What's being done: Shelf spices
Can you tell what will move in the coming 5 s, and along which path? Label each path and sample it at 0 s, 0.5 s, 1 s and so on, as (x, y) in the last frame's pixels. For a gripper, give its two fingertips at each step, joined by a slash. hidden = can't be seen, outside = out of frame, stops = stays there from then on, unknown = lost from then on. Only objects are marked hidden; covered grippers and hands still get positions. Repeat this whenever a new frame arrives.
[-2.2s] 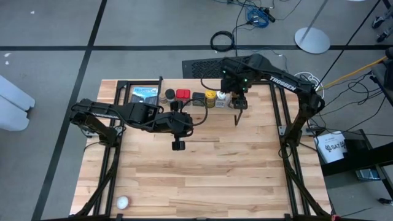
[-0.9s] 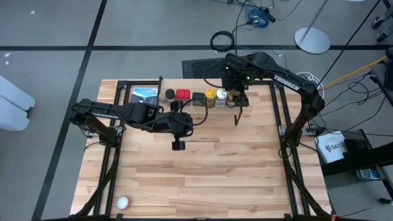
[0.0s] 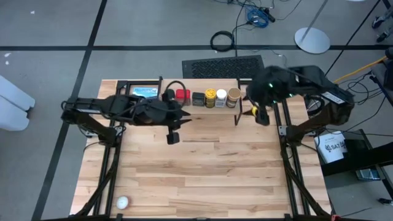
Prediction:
robot's left gripper: (191, 114)/(191, 119) (177, 115)/(178, 116) (169, 129)/(169, 129) (167, 139)/(167, 139) (163, 132)/(163, 133) (165, 130)/(165, 131) (162, 130)/(162, 130) (162, 130)/(162, 131) (162, 131)/(162, 132) (157, 130)/(157, 131) (155, 130)/(155, 130)
robot's right gripper: (243, 112)/(242, 100) (252, 128)/(252, 128) (253, 145)/(253, 145) (247, 149)/(247, 149) (248, 148)/(248, 148) (247, 146)/(247, 146) (244, 144)/(244, 144) (243, 142)/(243, 142) (243, 141)/(243, 141) (248, 140)/(248, 140) (247, 139)/(247, 139)

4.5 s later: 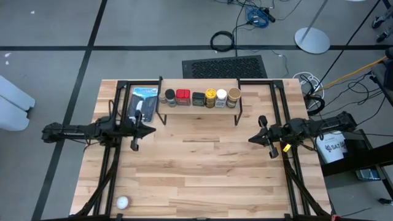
robot's right gripper: (248, 140)/(248, 140) (247, 139)/(247, 139) (248, 139)/(248, 139) (248, 139)/(248, 139) (247, 136)/(247, 136) (247, 134)/(247, 134) (247, 135)/(247, 135) (246, 136)/(246, 136) (247, 135)/(247, 135) (247, 134)/(247, 134) (247, 131)/(247, 131)

